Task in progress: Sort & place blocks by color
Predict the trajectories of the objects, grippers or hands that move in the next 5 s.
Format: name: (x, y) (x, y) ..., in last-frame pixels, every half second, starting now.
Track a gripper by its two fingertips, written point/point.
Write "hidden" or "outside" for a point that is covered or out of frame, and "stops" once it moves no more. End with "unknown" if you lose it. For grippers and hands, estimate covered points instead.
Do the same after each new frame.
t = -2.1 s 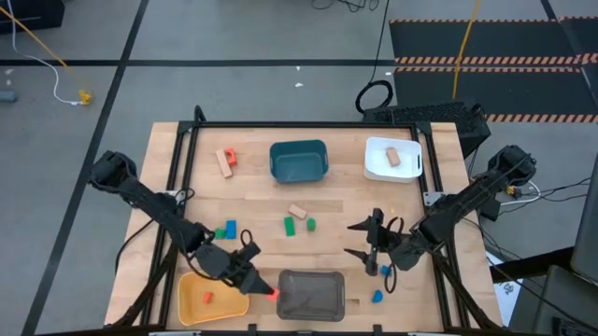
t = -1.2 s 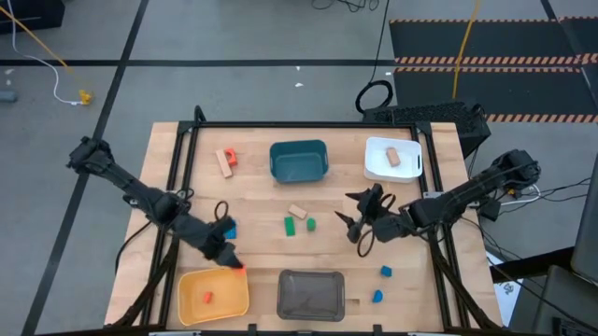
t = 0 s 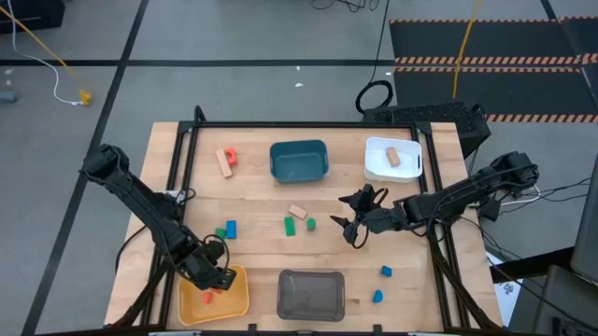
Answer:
green cylinder block: (311, 224) (311, 224) (311, 224) (311, 224) (310, 225) (317, 220) (325, 217) (333, 216) (336, 216) (338, 217) (340, 217)
robot's left gripper: (215, 284)/(223, 287) (215, 284)/(225, 288) (234, 284)/(244, 289) (265, 246)/(270, 255) (272, 234)/(276, 245) stops
robot's right gripper: (330, 215)/(338, 199) (329, 218)/(338, 202) (324, 217)/(332, 201) (314, 223)/(320, 205) (310, 224)/(316, 206) (309, 226)/(314, 209) (314, 211)/(325, 199) (318, 210)/(329, 201) (321, 203)/(334, 194) (332, 216)/(342, 209) (335, 220)/(345, 214)

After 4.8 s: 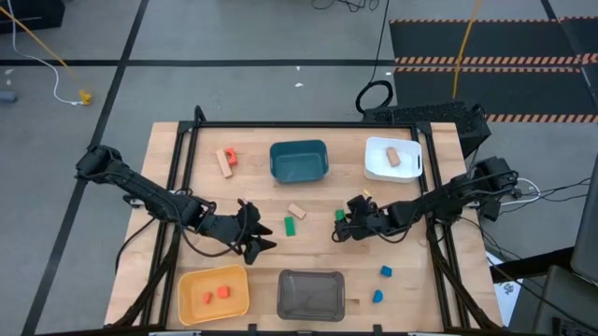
green cylinder block: (340, 217) (341, 217) (336, 213) (332, 208) (328, 193) (325, 171) (322, 152) (319, 144) (307, 149) (306, 155) (304, 161)
robot's left gripper: (273, 232)/(277, 244) (273, 232)/(276, 244) (273, 231)/(277, 244) (277, 222)/(281, 235) (286, 207)/(288, 224) (288, 185)/(292, 200) (282, 146)/(289, 160) (275, 128)/(283, 140) (273, 126)/(282, 138) (273, 129)/(281, 141) (272, 142)/(280, 153)
robot's right gripper: (335, 221)/(345, 215) (338, 221)/(348, 213) (342, 216)/(347, 211) (338, 212)/(341, 207) (315, 188)/(318, 181) (313, 180)/(316, 173) (317, 154)/(320, 148) (315, 145)/(318, 138) (301, 152)/(304, 147) (300, 158)/(303, 153) (300, 163)/(304, 154)

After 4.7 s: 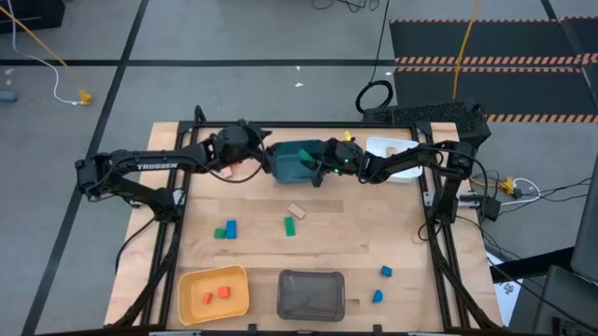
green cylinder block: (306, 157) (303, 165) (299, 172) stops
plain wooden block: (296, 211) (296, 211) (296, 211) (296, 211) (296, 211) (296, 211) (296, 211) (296, 211) (296, 211) (297, 208) (306, 196)
robot's left gripper: (272, 134)/(280, 145) (273, 144)/(281, 156) (275, 154)/(283, 166) (280, 171)/(287, 183) (282, 182)/(288, 194) stops
robot's right gripper: (301, 160)/(304, 154) (301, 161)/(306, 152) (315, 187)/(320, 178) (309, 211)/(315, 201) (302, 217)/(307, 206) (302, 218)/(307, 208) (298, 219)/(303, 206) (297, 218)/(302, 205) (300, 217)/(303, 207) (300, 214)/(303, 209) (310, 196)/(313, 190)

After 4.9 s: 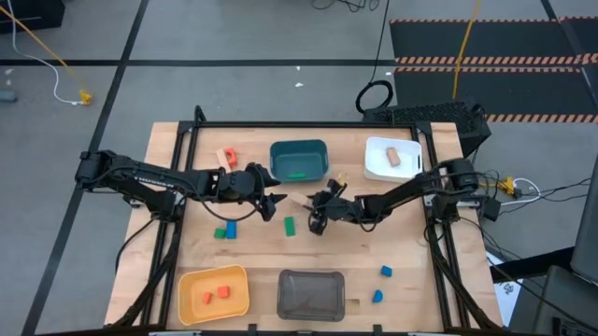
plain wooden block: (301, 199) (327, 186) (354, 173) (380, 160) (378, 167) stops
robot's left gripper: (280, 183)/(286, 195) (280, 183)/(287, 195) (281, 184)/(287, 196) (281, 184)/(287, 195) (278, 189)/(284, 200) (277, 205)/(281, 217) (283, 216)/(278, 230) (292, 219)/(283, 229) (292, 213)/(283, 222) (292, 215)/(282, 222) (296, 218)/(285, 225)
robot's right gripper: (304, 203)/(306, 197) (341, 167)/(345, 162) (372, 162)/(377, 159) (380, 166)/(386, 163) (373, 166)/(386, 160) (349, 171)/(359, 163) (347, 178)/(355, 168) stops

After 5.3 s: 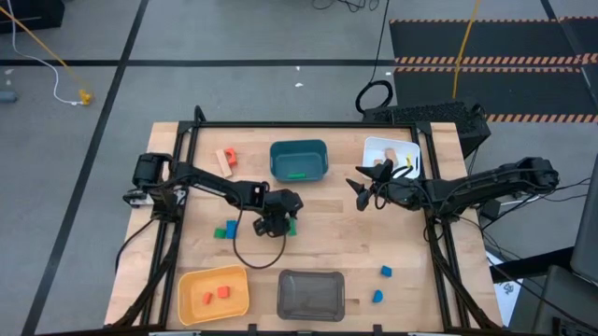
green rectangular block: (291, 226) (293, 224) (303, 219) (309, 174) (291, 159) (292, 166) stops
robot's left gripper: (295, 218)/(284, 225) (291, 218)/(287, 225) (299, 214)/(299, 222) (303, 169)/(306, 178) (286, 146)/(293, 153) (295, 160)/(296, 161) (282, 174)/(283, 175) (236, 197)/(242, 202) (230, 221)/(237, 224) stops

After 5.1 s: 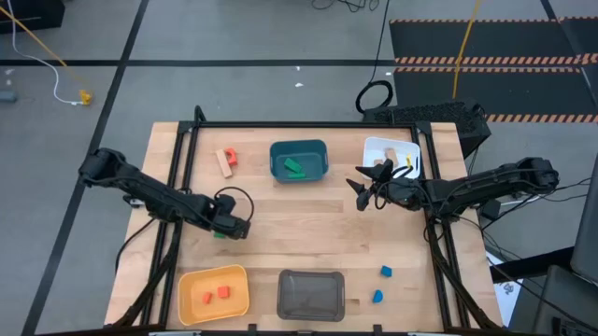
blue rectangular block: hidden hidden hidden hidden hidden (268, 206) (292, 192) (306, 188) (315, 188) (322, 188) (322, 190)
robot's left gripper: (227, 223)/(239, 227) (225, 223)/(238, 227) (225, 221)/(237, 225) (230, 220)/(238, 223) (233, 218)/(235, 220) (265, 207)/(267, 209) (302, 190)/(303, 193) (308, 181)/(310, 184) (323, 185)/(324, 188) stops
robot's right gripper: (347, 178)/(355, 168) (347, 178)/(355, 168) (347, 178)/(355, 168) (347, 178)/(355, 168) (347, 178)/(355, 168) (347, 179)/(355, 167) (345, 175)/(354, 164) (341, 181)/(344, 171) (331, 197)/(333, 185) (327, 202)/(328, 191) (318, 203)/(319, 194)

